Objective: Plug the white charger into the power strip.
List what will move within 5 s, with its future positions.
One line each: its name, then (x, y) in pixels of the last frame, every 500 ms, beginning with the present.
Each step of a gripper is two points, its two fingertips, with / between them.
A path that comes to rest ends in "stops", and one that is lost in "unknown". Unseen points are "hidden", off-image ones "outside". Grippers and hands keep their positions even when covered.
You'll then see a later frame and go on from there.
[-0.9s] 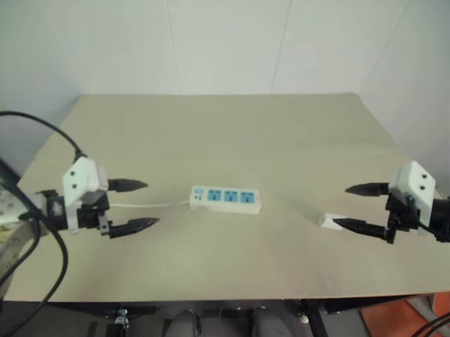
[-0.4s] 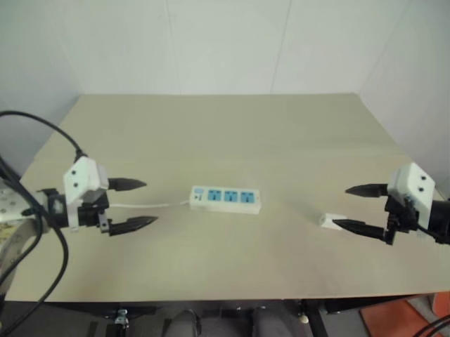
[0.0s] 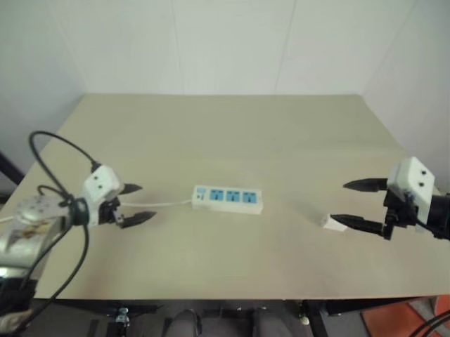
white power strip with blue sockets: (227, 199) (231, 200) (231, 194) (235, 198) (236, 201) (237, 203) (239, 207) (240, 211) (248, 227) (250, 231) (250, 231)
left gripper: (143, 187)/(157, 213) (174, 188)/(181, 208) (186, 199)/(189, 205) (198, 204)/(202, 215) (207, 194)/(212, 218) (215, 194)/(221, 222) (217, 197)/(224, 223) (219, 201)/(228, 224) (226, 213)/(232, 240) (227, 217)/(234, 244) (227, 217)/(234, 244)
right gripper: (342, 186)/(330, 216) (341, 183)/(327, 213) (339, 182)/(325, 213) (338, 182)/(324, 212) (337, 181)/(321, 210) (335, 179)/(319, 209) (334, 175)/(318, 205) (334, 171)/(318, 201) (339, 193)/(326, 216) (337, 212)/(331, 231) (334, 217)/(330, 232)

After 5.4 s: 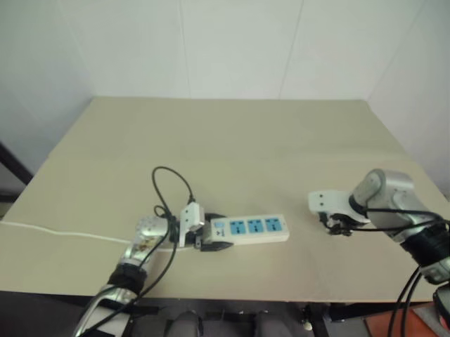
white charger: (339, 226) (284, 196) (246, 196) (236, 210) (233, 218) (235, 219) (235, 221) (236, 223) stops
left gripper: (227, 217)/(234, 244) (225, 217)/(232, 244) (225, 218)/(231, 246) (225, 219)/(231, 247) (225, 219)/(231, 247) (225, 219)/(231, 247) (225, 220)/(231, 248) (225, 221)/(231, 249) (225, 223)/(231, 251) (220, 224)/(222, 253) (195, 214)/(195, 247)
right gripper: (330, 220)/(328, 232) (276, 190)/(273, 200) (239, 187)/(235, 197) (230, 200)/(226, 212) (228, 208)/(223, 220) (230, 210)/(225, 222) (231, 212)/(226, 224) (232, 213)/(227, 227) (235, 215)/(232, 238) (236, 216)/(235, 245) (282, 194)/(277, 225)

